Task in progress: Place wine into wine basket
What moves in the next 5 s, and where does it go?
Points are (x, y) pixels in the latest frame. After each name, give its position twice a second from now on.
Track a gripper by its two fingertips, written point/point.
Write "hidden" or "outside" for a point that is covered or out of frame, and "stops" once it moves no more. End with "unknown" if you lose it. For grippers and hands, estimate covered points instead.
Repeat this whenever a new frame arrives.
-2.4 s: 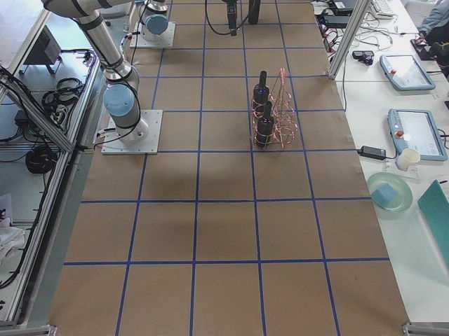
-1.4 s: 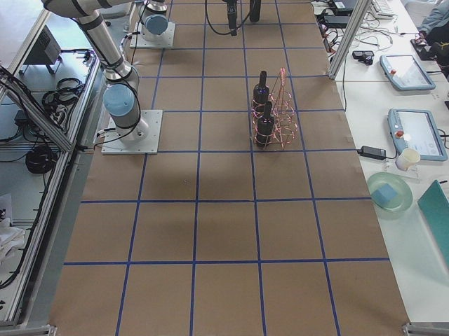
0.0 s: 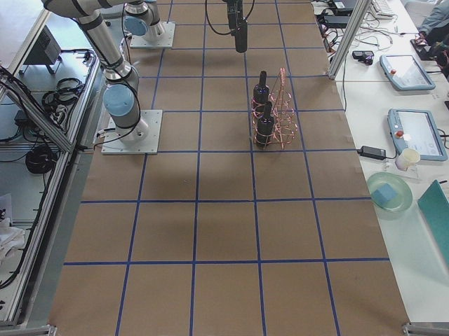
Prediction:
dark wine bottle: (241, 34) (231, 41) (221, 48) (217, 51) (216, 54) stops
robot's left gripper: (238, 13)/(238, 16) (225, 24)/(224, 28) (217, 30)/(216, 34) (214, 33)/(213, 37) (214, 35)/(213, 38) (214, 35)/(213, 39) (219, 22)/(216, 32) outside/(242, 1) outside outside outside
robot's right gripper: (235, 21)/(234, 36) (235, 21)/(234, 36) (235, 21)/(234, 36) (235, 21)/(234, 36) (235, 21)/(234, 36) (234, 21)/(234, 36) (234, 21)/(234, 36) (234, 21)/(234, 36) (234, 20)/(233, 35) (229, 15)/(228, 29) (225, 9)/(224, 21)

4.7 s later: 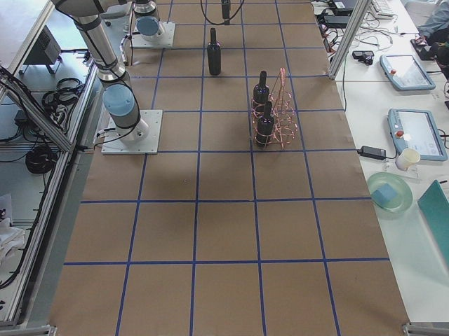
dark wine bottle: (214, 56) (214, 56) (214, 56) (214, 56) (214, 56) (215, 58) (219, 65) (224, 73) (236, 80) (252, 87) (261, 89)
robot's right gripper: (228, 12)/(227, 25) (221, 11)/(221, 23) (214, 22)/(213, 33) (214, 28)/(212, 38) (214, 34)/(213, 40) (214, 36)/(214, 40) (220, 35)/(219, 39) (225, 48)/(226, 53) (233, 67)/(235, 72) (251, 66)/(253, 71) (261, 66)/(264, 70)

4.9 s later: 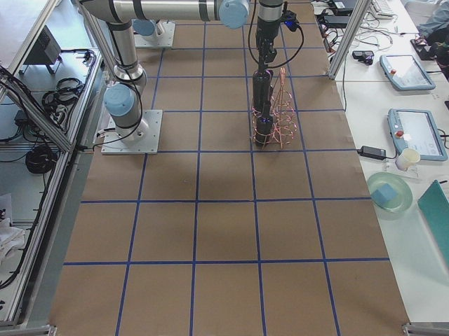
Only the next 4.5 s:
dark wine bottle: (261, 87) (262, 95) (262, 103) (263, 111) stops
robot's right gripper: (261, 65)/(264, 70) (263, 71)/(265, 76) (264, 76)/(266, 82) (264, 86)/(267, 91) (264, 89)/(266, 94) (260, 68)/(268, 83) (247, 45)/(252, 59) (240, 33)/(240, 47) stops

